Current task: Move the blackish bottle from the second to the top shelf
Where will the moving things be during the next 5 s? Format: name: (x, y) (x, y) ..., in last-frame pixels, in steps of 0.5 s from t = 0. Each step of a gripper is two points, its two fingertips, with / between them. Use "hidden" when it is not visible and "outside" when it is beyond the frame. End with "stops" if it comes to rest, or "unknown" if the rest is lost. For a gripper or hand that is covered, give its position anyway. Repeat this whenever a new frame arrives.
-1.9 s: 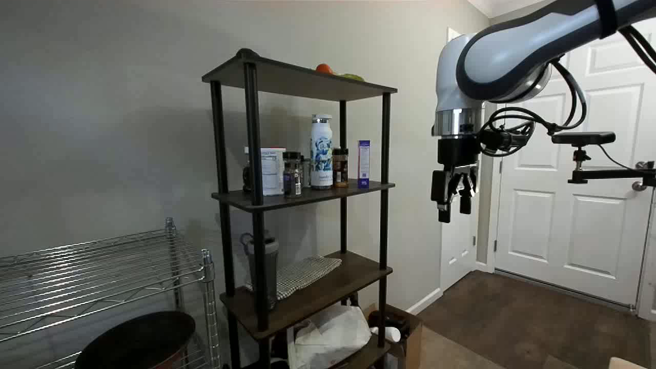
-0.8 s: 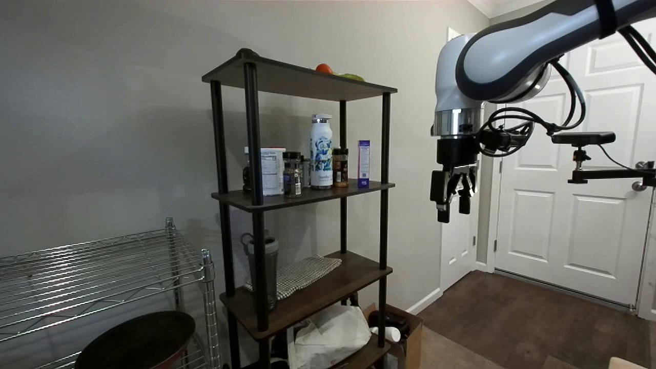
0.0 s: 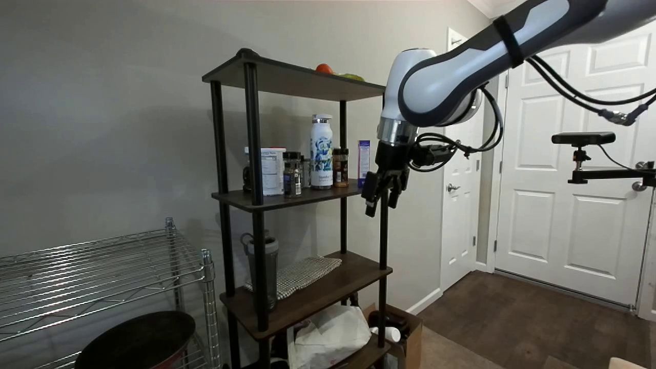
blackish spice bottle: (292, 174) (292, 174) (292, 174) (292, 174) (292, 174) (292, 174) (292, 174) (291, 174) (301, 170) (317, 163) (330, 160)
gripper: (391, 207)/(371, 215) (356, 194)/(337, 204) (353, 190)/(334, 200) (348, 186)/(328, 196) (322, 180)/(302, 188) (306, 174)/(285, 181) (298, 174)/(277, 180) (293, 175)/(280, 179) (294, 175)/(282, 179) (310, 165)/(298, 168) (338, 159)/(325, 162)

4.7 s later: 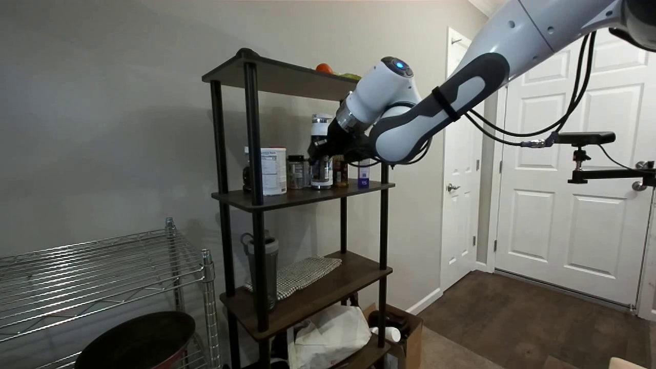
blackish spice bottle: (322, 161) (334, 159) (345, 156) (348, 142) (334, 117) (331, 88) (328, 64) (319, 44) (303, 31) (292, 27) (284, 26)
gripper: (322, 161)/(310, 163) (342, 161)/(329, 163) (351, 160)/(338, 163) (353, 145)/(338, 147) (339, 119)/(323, 121) (331, 88)/(315, 90) (335, 63)/(319, 67) (326, 39)/(308, 42) (309, 33)/(291, 33) (301, 20)/(282, 18) (294, 28)/(274, 27)

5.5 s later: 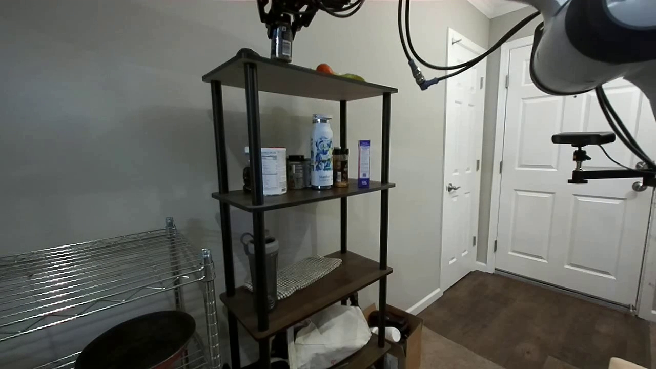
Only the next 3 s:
gripper: (291, 38)/(272, 36) (290, 43)/(272, 41) (296, 45)/(270, 42) (299, 42)/(266, 38) (289, 24)/(254, 19) (299, 9)/(262, 5) (315, 32)/(277, 30)

